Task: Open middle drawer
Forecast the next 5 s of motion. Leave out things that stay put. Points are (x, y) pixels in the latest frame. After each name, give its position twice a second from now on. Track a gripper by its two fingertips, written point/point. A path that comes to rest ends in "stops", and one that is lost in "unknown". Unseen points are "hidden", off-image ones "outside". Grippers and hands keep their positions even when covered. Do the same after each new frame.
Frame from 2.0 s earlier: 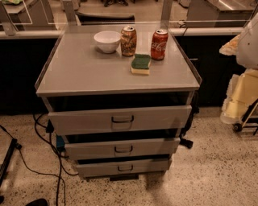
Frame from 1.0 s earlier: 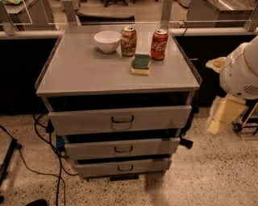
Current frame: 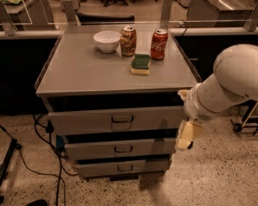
robot gripper: (179, 93)/(179, 149) (171, 109)/(171, 161) (170, 114)/(171, 165) (169, 122)/(171, 171) (166, 132)/(168, 178) (161, 141)/(164, 184) (158, 148)/(163, 189) (157, 146)/(161, 189) (154, 143)/(157, 185) (151, 138)/(153, 179) (149, 134)/(150, 174)

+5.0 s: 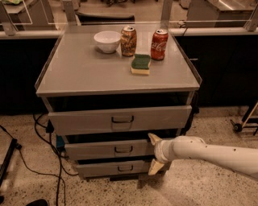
robot gripper: (149, 134)/(150, 174) (148, 132)/(149, 170) (147, 131)/(148, 168) (146, 131)/(146, 166) (146, 132)/(146, 167) (146, 132)/(147, 168) (146, 133)/(147, 169) (148, 135)/(149, 172) (150, 136)/(152, 173) (152, 139)/(156, 175) (158, 142)/(162, 178)

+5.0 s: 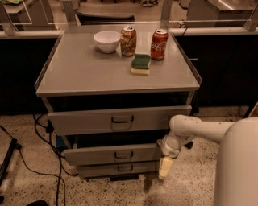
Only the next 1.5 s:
gray drawer with black handle: (122, 150) (122, 154) (123, 158) (123, 162)
robot gripper: (158, 142)/(162, 178) (160, 147)/(167, 183) (162, 153)/(175, 187) (165, 160)/(182, 190)

